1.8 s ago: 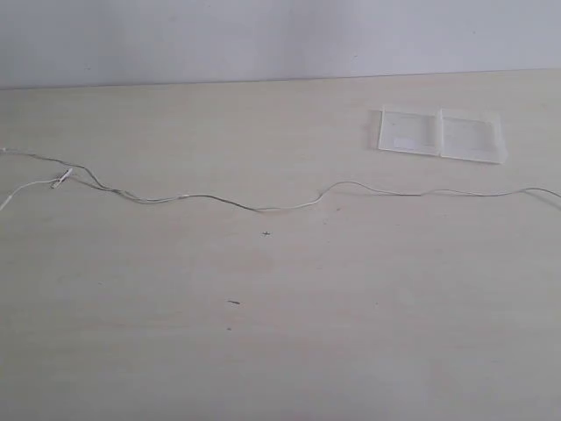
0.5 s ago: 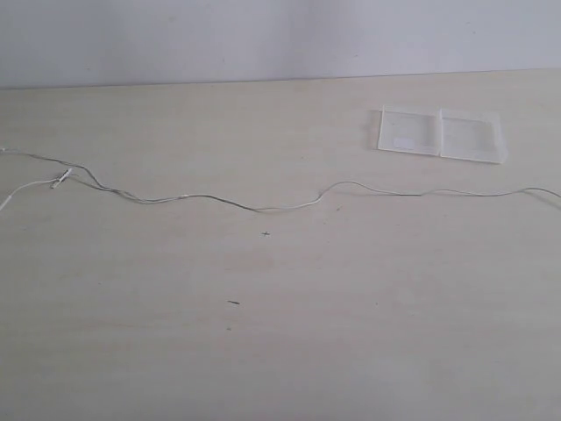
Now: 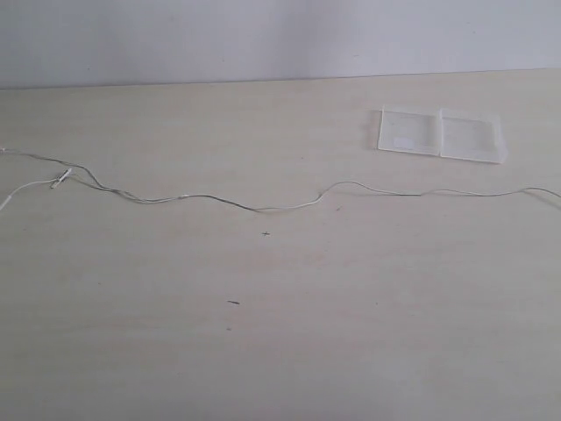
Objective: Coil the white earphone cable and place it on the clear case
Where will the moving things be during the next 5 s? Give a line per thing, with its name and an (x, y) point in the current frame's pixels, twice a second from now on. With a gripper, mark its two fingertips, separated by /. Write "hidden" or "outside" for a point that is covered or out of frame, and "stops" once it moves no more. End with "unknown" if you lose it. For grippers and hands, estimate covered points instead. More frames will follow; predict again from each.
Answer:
white earphone cable: (245, 207) (245, 207) (245, 207) (245, 207) (245, 207) (245, 207) (245, 207) (249, 175) (259, 123) (256, 114) (265, 118)
robot's left gripper: outside (266, 156)/(270, 185) (311, 173)/(317, 203) (300, 188)/(306, 217) (297, 203)/(302, 231) (298, 200)/(304, 228) (296, 204)/(302, 232) (299, 191)/(299, 192) outside outside outside

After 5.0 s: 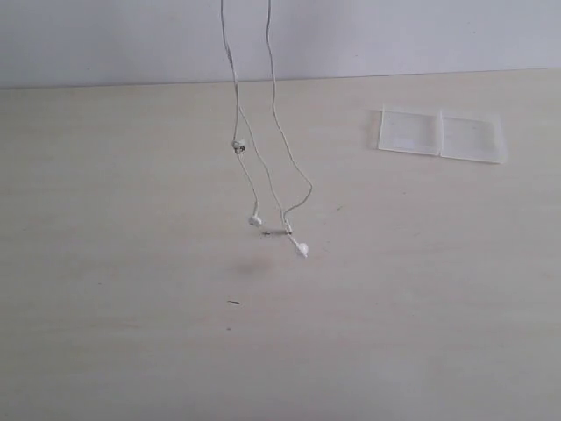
white earphone cable: (265, 118) (260, 114) (260, 114) (277, 117) (271, 115) (284, 121) (277, 119) (268, 118) (277, 124) (277, 125) (281, 127)
robot's right gripper: outside outside outside outside outside outside outside (361, 23)/outside (278, 48)/(295, 13) (218, 35)/(247, 4) (216, 34)/(257, 17)

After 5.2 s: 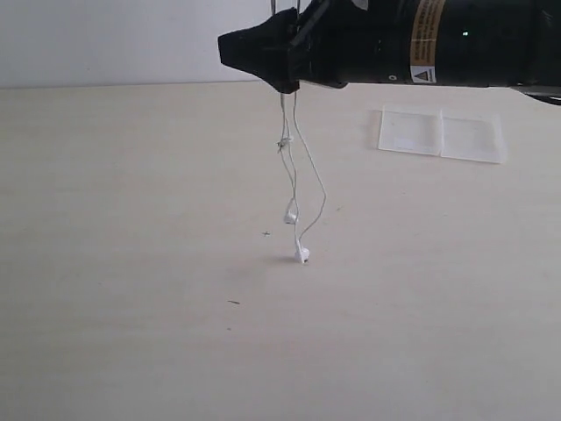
white earphone cable: (295, 132) (250, 114) (276, 118) (259, 118) (255, 121) (263, 121) (298, 106) (371, 87) (408, 57) (421, 57) (403, 48)
robot's left gripper: outside outside outside outside outside outside outside outside outside outside (205, 43)/(207, 44)
robot's right gripper: (219, 46)/(262, 32) (215, 55)/(258, 45) (211, 51)/(261, 42) (232, 41)/(254, 39) (242, 40)/(244, 40) (249, 39)/(250, 39) (268, 29)/(270, 29) outside outside outside outside

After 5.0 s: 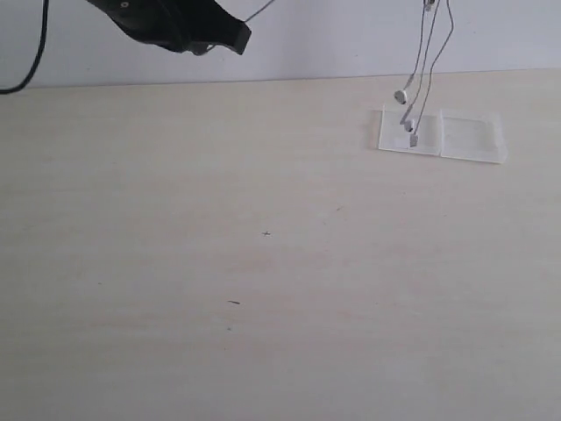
white earphone cable: (403, 48) (399, 53) (394, 63) (400, 63) (403, 63) (407, 62) (413, 62) (414, 65) (408, 67) (388, 70) (373, 83)
robot's left gripper: (205, 43)/(207, 44) (262, 100)/(263, 101) (325, 142)/(326, 142) (321, 114)/(362, 133) (315, 118)/(359, 144) (300, 79)/(344, 108) (298, 83)/(338, 116) (301, 58)/(352, 68) (293, 57)/(338, 83) (240, 36)/(290, 51) (211, 58)/(261, 59)

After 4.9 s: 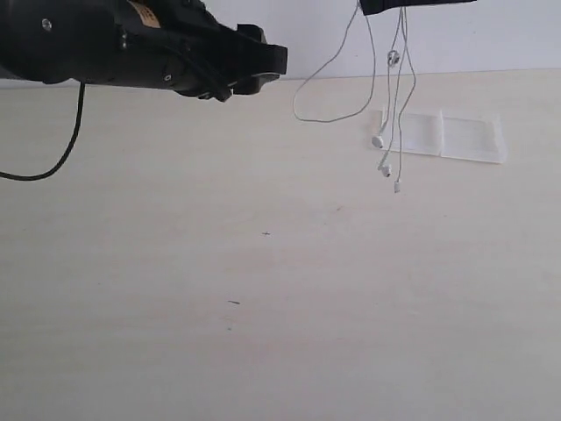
white earphone cable: (375, 83) (365, 83) (344, 88) (337, 92) (331, 96) (333, 96) (335, 95) (347, 89) (349, 88) (348, 91) (346, 91)
robot's left gripper: (232, 67)/(283, 70) outside outside/(284, 11) (265, 2)/(291, 41) outside/(310, 28) (315, 1)/(349, 44) (330, 24)/(358, 66) (327, 57)/(354, 97) (334, 31)/(359, 71) (350, 69)/(362, 113) (353, 65)/(367, 106)

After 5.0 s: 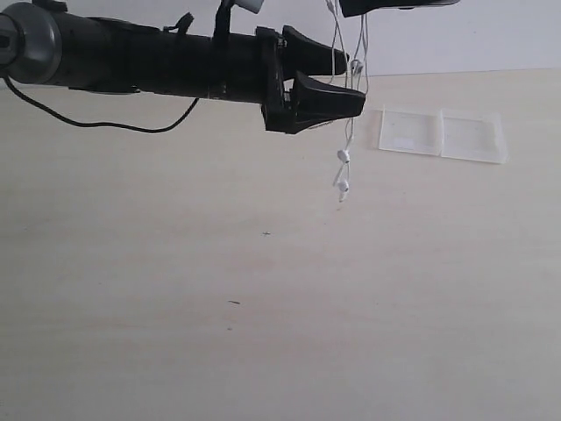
white earphone cable: (345, 91) (353, 88) (354, 92) (347, 87) (329, 73) (338, 60) (339, 50) (335, 45) (365, 32) (384, 18) (388, 19)
robot's left gripper: (353, 64)/(369, 105) (376, 82)/(394, 119) (382, 95)/(386, 104) (377, 95)/(378, 96) (346, 80)/(347, 81) (352, 44)/(353, 45) (354, 28)/(355, 28) (344, 13)/(345, 13) outside outside outside
robot's right gripper: outside outside outside outside outside (447, 11)/(449, 11) (411, 74)/(479, 47) (417, 186)/(490, 164) (413, 205)/(417, 204) (458, 166)/(458, 166) (488, 135)/(488, 135)

